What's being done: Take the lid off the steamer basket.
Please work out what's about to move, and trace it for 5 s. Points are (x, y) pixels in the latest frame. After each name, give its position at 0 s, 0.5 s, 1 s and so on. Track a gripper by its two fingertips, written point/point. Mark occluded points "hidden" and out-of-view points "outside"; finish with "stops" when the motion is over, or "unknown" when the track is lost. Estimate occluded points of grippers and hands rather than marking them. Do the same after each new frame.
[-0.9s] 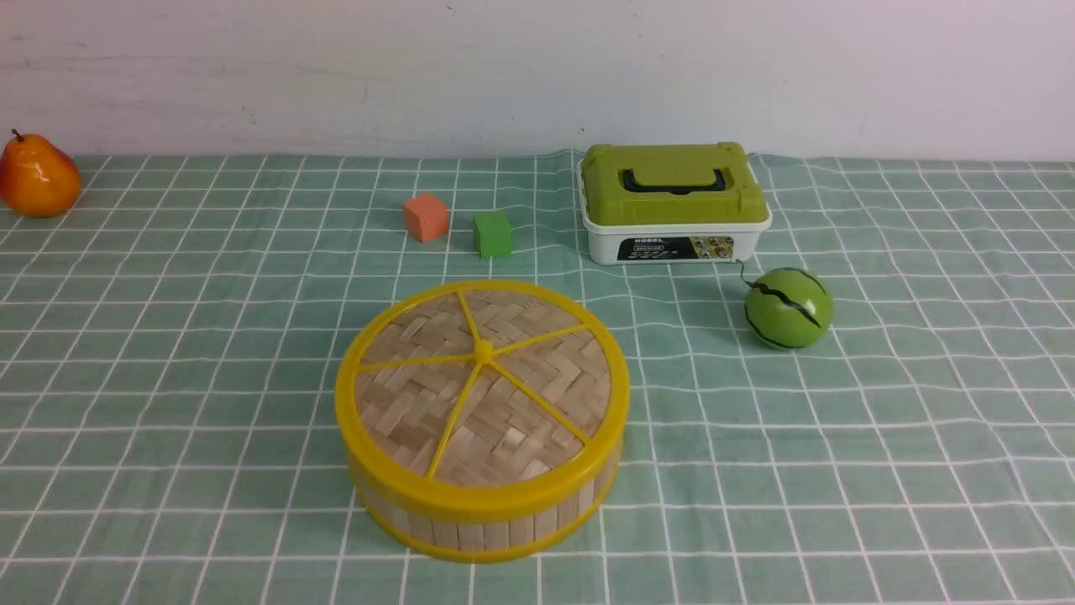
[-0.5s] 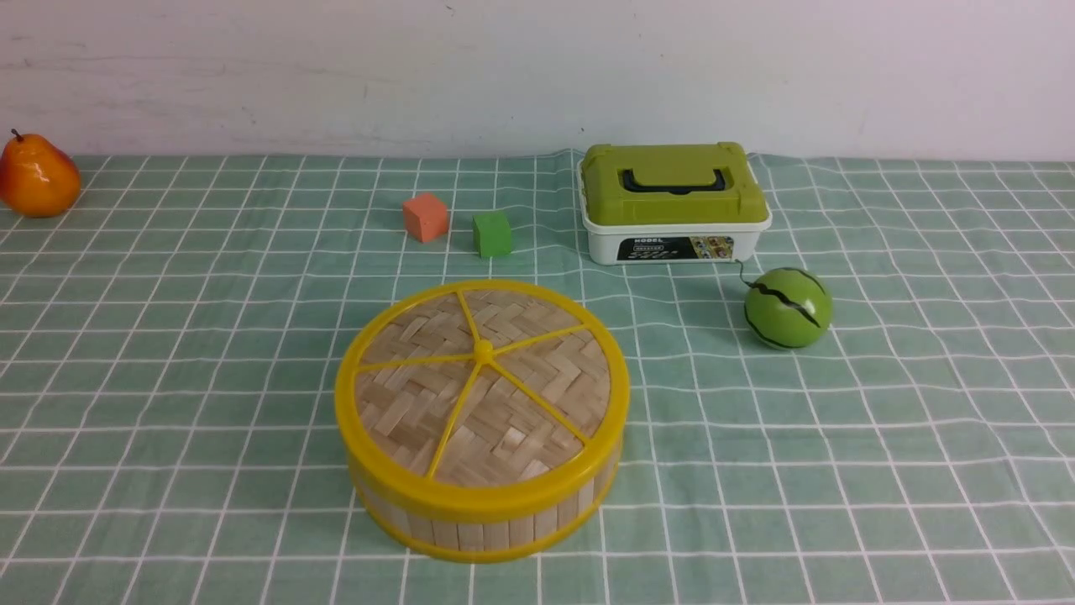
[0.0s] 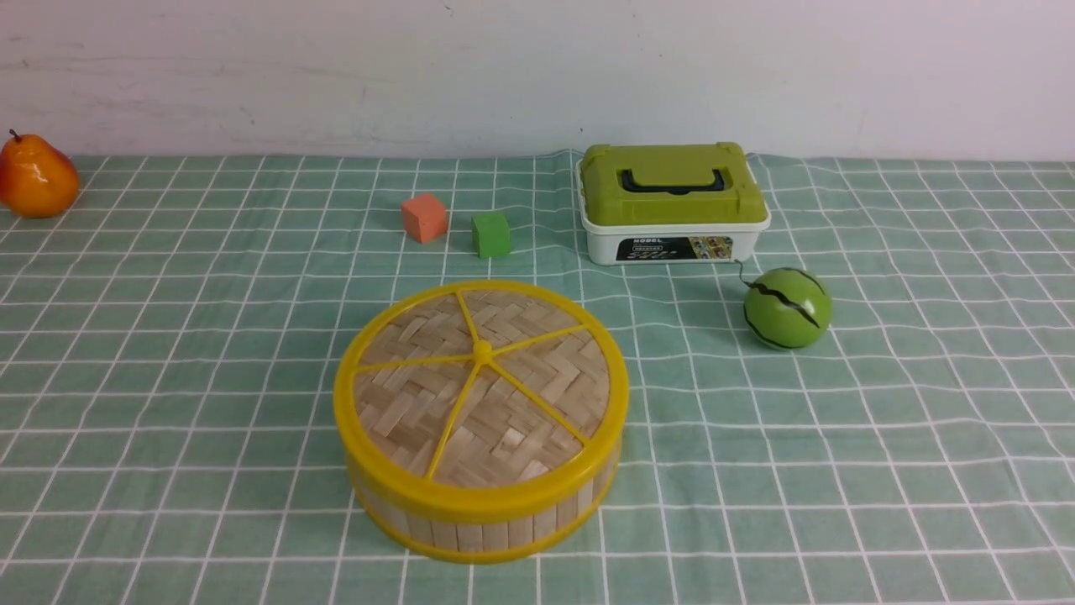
woven steamer lid with yellow rim: (482, 395) (482, 395) (482, 395) (482, 395) (482, 395) (482, 395) (482, 395) (482, 395) (482, 395) (482, 395) (612, 411)
robot's right gripper: outside outside outside outside outside outside (858, 350)/(859, 348) (521, 318)/(542, 298) (462, 363)/(503, 327) (470, 352)/(479, 344) (595, 124)/(608, 116)

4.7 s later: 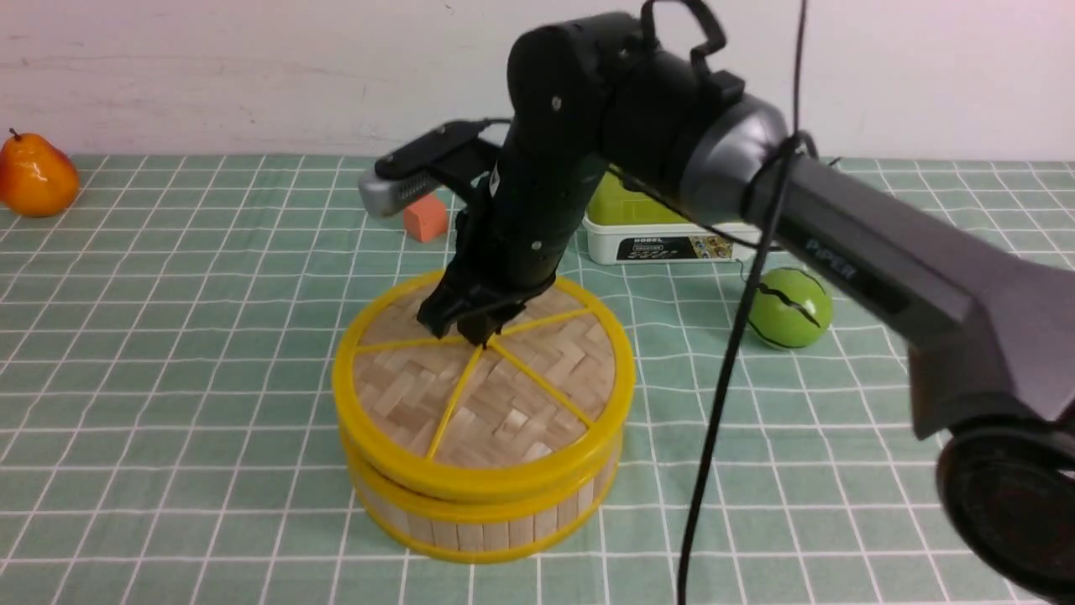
woven steamer lid with yellow rim: (484, 380) (697, 432) (866, 477) (852, 490) (843, 497) stops
robot's right gripper: (471, 333)/(480, 326) (829, 234)/(841, 226) (856, 440)/(868, 437) (831, 412)/(883, 403) (1073, 442)/(1073, 441) outside outside outside outside stops

